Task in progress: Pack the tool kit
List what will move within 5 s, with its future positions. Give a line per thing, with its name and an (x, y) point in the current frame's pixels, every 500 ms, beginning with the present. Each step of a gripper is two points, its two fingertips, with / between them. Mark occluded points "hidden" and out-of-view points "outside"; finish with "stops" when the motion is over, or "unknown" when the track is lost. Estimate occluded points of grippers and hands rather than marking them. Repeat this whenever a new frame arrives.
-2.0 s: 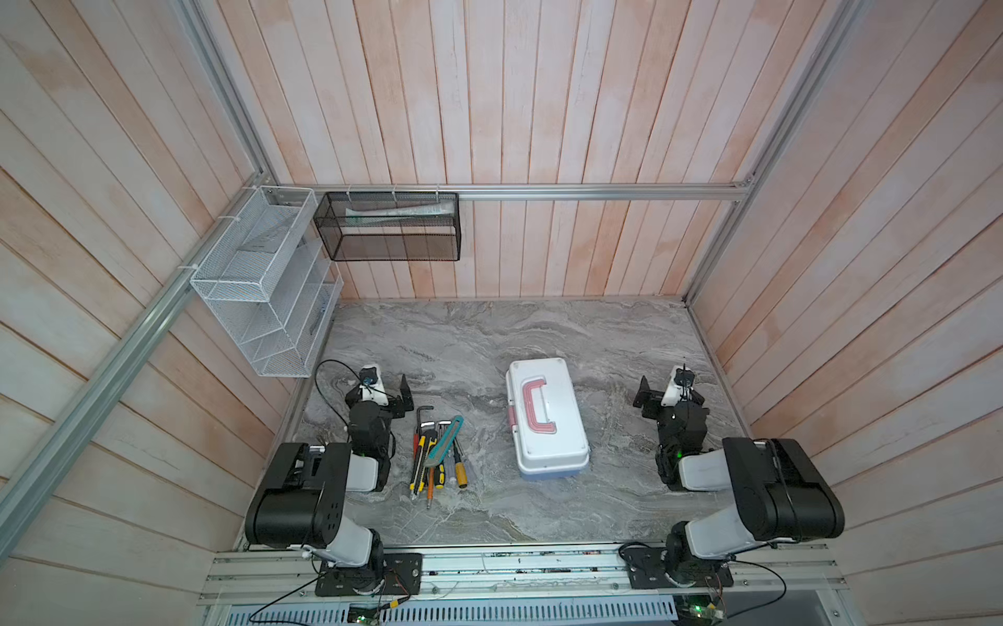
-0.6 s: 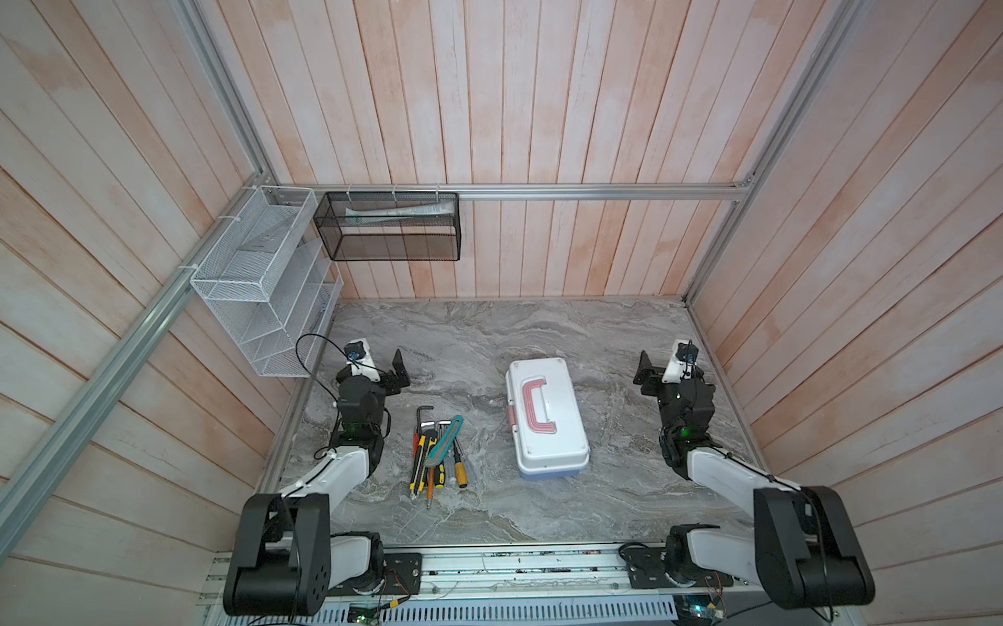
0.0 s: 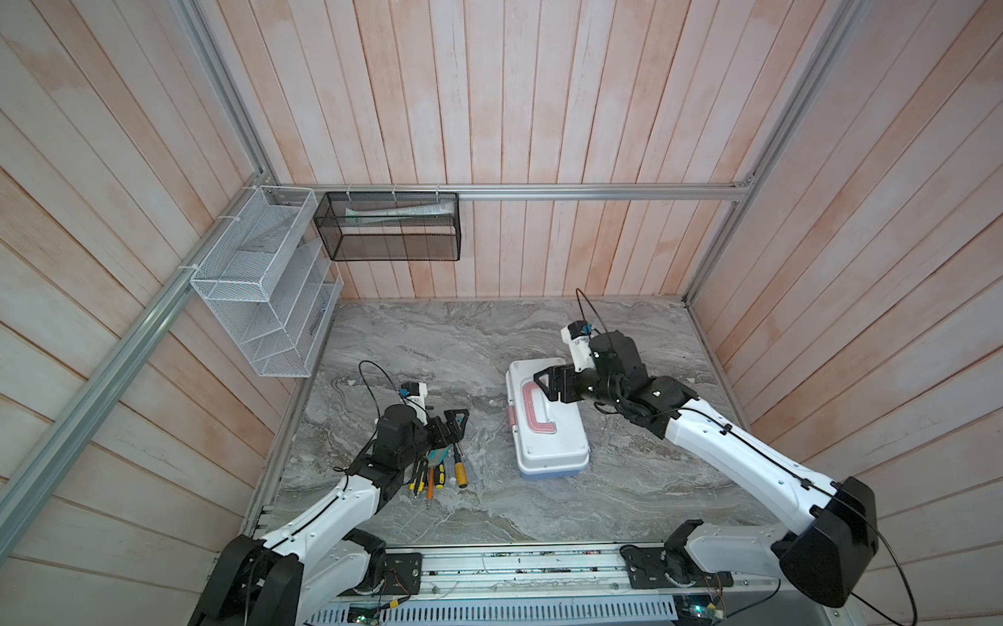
robot's left gripper: (438, 419)/(467, 413) (451, 425)/(479, 418) (457, 427)/(484, 421) (468, 422)/(496, 417) (480, 425)/(507, 420) (477, 422)/(505, 416) (474, 423)/(503, 418) (474, 423)/(503, 418) (474, 424)/(503, 419) (472, 419)/(502, 415) (449, 401)/(479, 396)
robot's right gripper: (536, 377)/(561, 373) (518, 403)/(543, 402) (509, 404)/(533, 403) (508, 405)/(528, 406) (517, 409)/(526, 414) (535, 398)/(540, 403) (528, 376)/(543, 375) (523, 409)/(544, 403) (533, 406)/(541, 404) (540, 412)/(542, 412) (528, 401)/(530, 401)

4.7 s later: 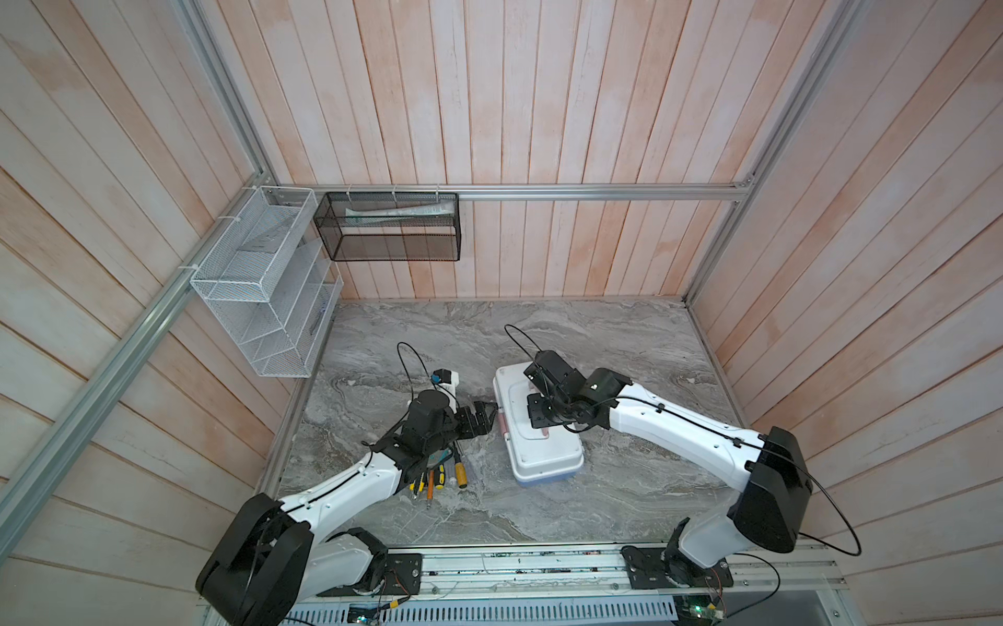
robot's left gripper: (466, 411)/(496, 406) (453, 397)/(485, 394) (493, 399)/(526, 400) (509, 398)/(542, 394) (514, 399)/(546, 394) (524, 401)/(554, 391) (530, 398)/(560, 388) (536, 393)/(561, 383) (540, 399)/(563, 391) (487, 383)/(515, 376) (477, 402)/(507, 396)
robot's right gripper: (537, 410)/(539, 410) (540, 397)/(542, 397) (567, 404)/(568, 404) (579, 402)/(580, 403) (581, 408)/(583, 408) (575, 411)/(577, 411) (574, 410)/(575, 410) (574, 407)/(575, 408) (571, 407)/(573, 407) (574, 405)/(575, 405) (551, 404)/(552, 404)

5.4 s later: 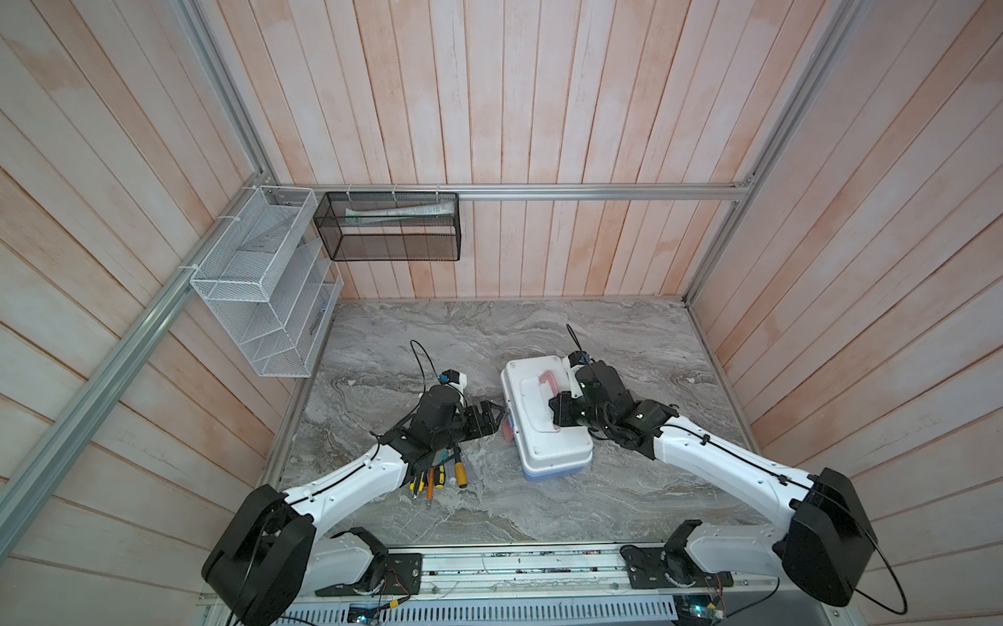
blue toolbox with white lid and pink handle: (547, 416) (546, 412) (547, 412) (547, 412) (549, 412) (554, 411) (562, 408) (568, 407) (575, 406) stops
robot's right gripper: (551, 401)/(552, 401) (557, 395)/(559, 395) (559, 395)/(560, 395) (560, 395)/(561, 396) (560, 397)/(561, 397) (563, 395)/(564, 395) (582, 391)/(583, 392) (606, 395)/(606, 396) (622, 396)/(623, 396) (631, 395)/(640, 402) (642, 391)/(654, 400)

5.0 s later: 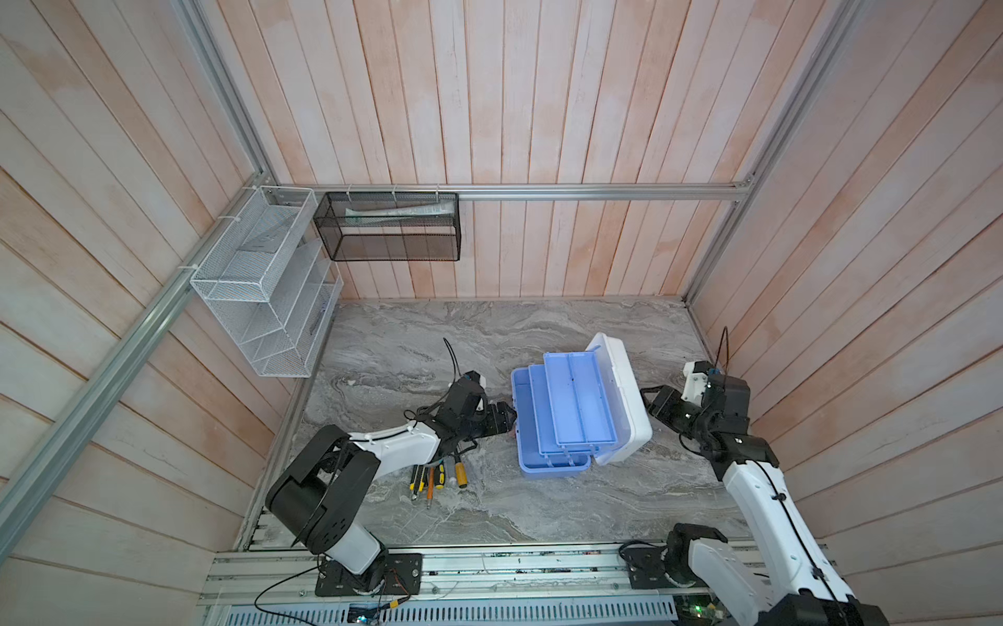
small thin metal tool: (470, 465) (470, 465) (470, 465) (470, 465) (470, 465) (470, 465) (470, 465) (470, 465) (471, 465) (475, 462) (493, 443)
robot's left gripper: (489, 422)/(516, 416) (496, 425)/(523, 421) (516, 431)/(542, 431) (529, 436)/(558, 440) (420, 412)/(453, 397) (398, 466)/(427, 441) (407, 463)/(433, 439) (404, 468)/(430, 444) (404, 468)/(431, 444) (408, 466)/(436, 444) (410, 461)/(439, 442)
robot's right gripper: (642, 391)/(654, 400) (646, 383)/(657, 389) (611, 383)/(624, 385) (577, 370)/(590, 370) (515, 397)/(529, 392) (473, 450)/(485, 441) (465, 457)/(475, 449) (462, 463)/(472, 455) (471, 462)/(478, 456) (474, 460)/(477, 457) (494, 441)/(497, 438)

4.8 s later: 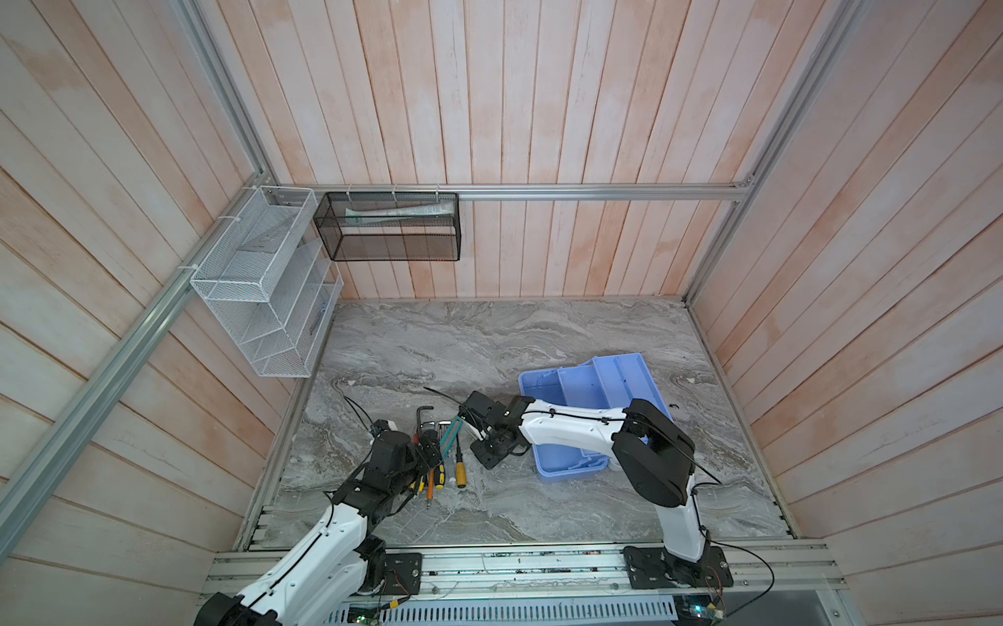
small thin metal tool: (480, 457) (517, 423) (579, 396) (616, 408) stops
robot's right gripper: (486, 454)/(489, 452) (512, 413)/(515, 411) (580, 380)/(584, 379) (617, 404)/(621, 403) (612, 403)/(627, 401) (518, 407)/(533, 401) (460, 450)/(473, 442) (454, 454)/(467, 445) (453, 462)/(465, 453) (473, 458)/(485, 449) (472, 466)/(484, 458)

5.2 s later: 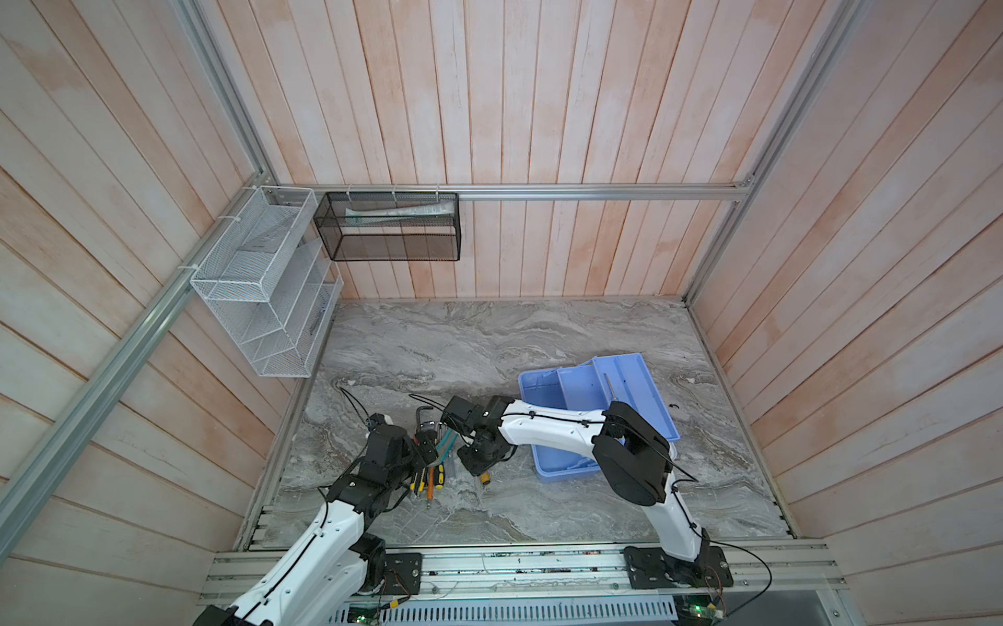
screwdriver with thick orange handle: (473, 459) (484, 446) (514, 401) (581, 375) (625, 390) stops
robot's right gripper: (474, 468)/(483, 461) (487, 455)/(491, 452) (517, 411)/(521, 409) (585, 383)/(590, 381) (623, 398)/(629, 397) (623, 401)/(636, 399) (557, 384)/(571, 380) (472, 435)/(484, 431) (458, 448)/(470, 447) (451, 448)/(463, 448) (442, 434)/(453, 435)

